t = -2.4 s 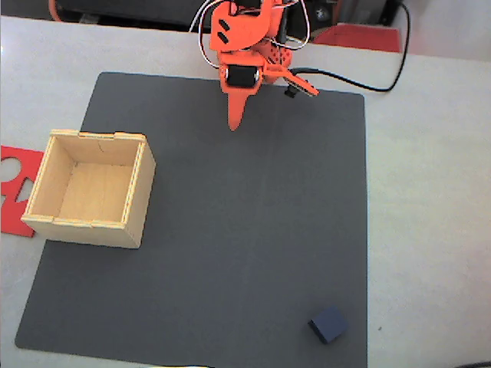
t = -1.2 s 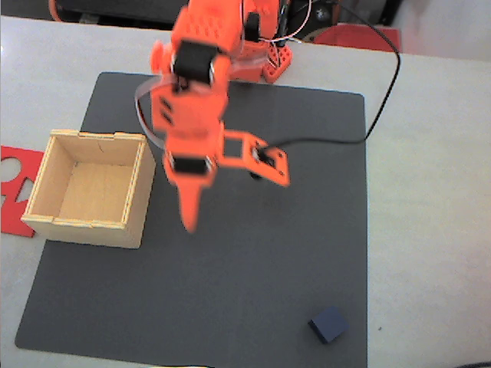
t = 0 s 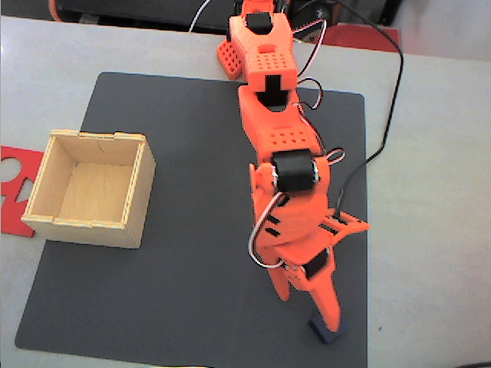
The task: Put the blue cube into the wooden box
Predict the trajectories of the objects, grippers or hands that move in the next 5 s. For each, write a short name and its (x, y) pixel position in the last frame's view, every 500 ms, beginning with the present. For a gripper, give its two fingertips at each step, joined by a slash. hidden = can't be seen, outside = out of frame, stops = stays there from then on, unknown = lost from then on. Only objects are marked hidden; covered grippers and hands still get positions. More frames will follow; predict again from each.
blue cube: (328, 325) (325, 326) (322, 328) (319, 329) (318, 336) (317, 343) (327, 347) (329, 348) stops
gripper: (287, 302)/(327, 333) (290, 330)/(329, 356) (313, 308)/(345, 326) (310, 308)/(325, 317) (281, 333)/(319, 360) (309, 329)/(312, 331) (290, 331)/(314, 350) (310, 338)/(353, 366) (307, 340)/(308, 340) (288, 350)/outside outside

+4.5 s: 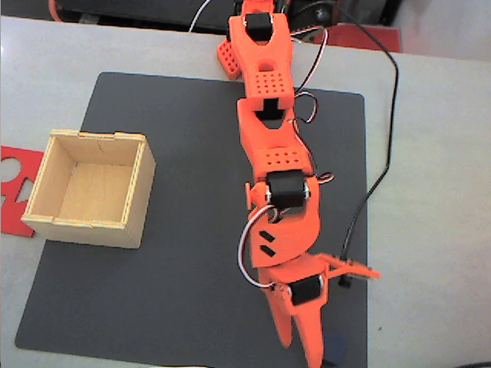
blue cube: (329, 348) (332, 347) (333, 338) (334, 330) (334, 330) (334, 330) (328, 324) (325, 322) (328, 320) (333, 314) (334, 311)
gripper: (288, 350)/outside outside (307, 357)/(328, 363) (302, 305)/(332, 327) (295, 335)/(324, 362) (309, 322)/(347, 348) (302, 323)/(303, 324) (294, 282)/(308, 292) (294, 322)/(320, 343) (296, 298)/(297, 299) (298, 294)/(321, 316)

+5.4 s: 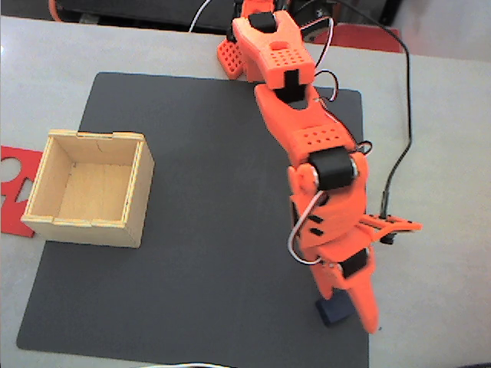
blue cube: (335, 308) (335, 306) (327, 315) (326, 318) (326, 320) (327, 324) (327, 323) (326, 319) (325, 316) (324, 309) (321, 301)
gripper: (330, 300)/(366, 334) (342, 285)/(383, 320) (327, 279)/(365, 314) (316, 305)/(342, 342) (317, 300)/(323, 341) (319, 311)/(320, 318) (324, 311)/(332, 330) (325, 318)/(339, 358) (323, 309)/(323, 310) (295, 257)/(296, 260) (316, 277)/(329, 304)

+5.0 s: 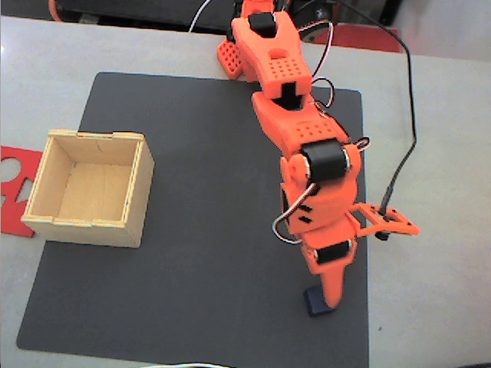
blue cube: (321, 301) (321, 301) (321, 301) (285, 288) (206, 254) (159, 219) (113, 184) (102, 175) (99, 172) (116, 192) (120, 197)
gripper: (316, 277)/(329, 304) (308, 290)/(323, 325) (309, 291)/(316, 306) (293, 271)/(298, 287) (176, 233)/(169, 248) (112, 175)/(100, 188) (96, 160)/(84, 172) (96, 151)/(84, 164) (98, 158)/(87, 171) (119, 185)/(111, 199) (123, 183)/(113, 201)

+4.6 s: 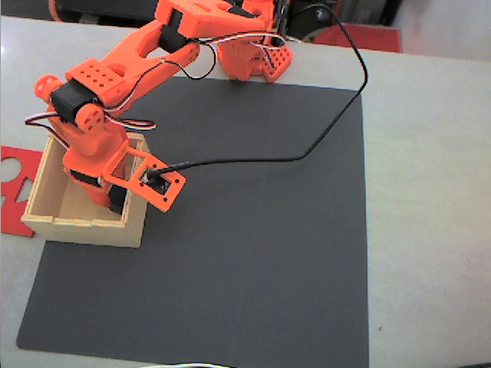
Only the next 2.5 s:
gripper: (120, 186)/(112, 200) (120, 182)/(109, 202) (90, 138)/(89, 139) outside (246, 18)/(246, 18) (243, 105)/(243, 105)

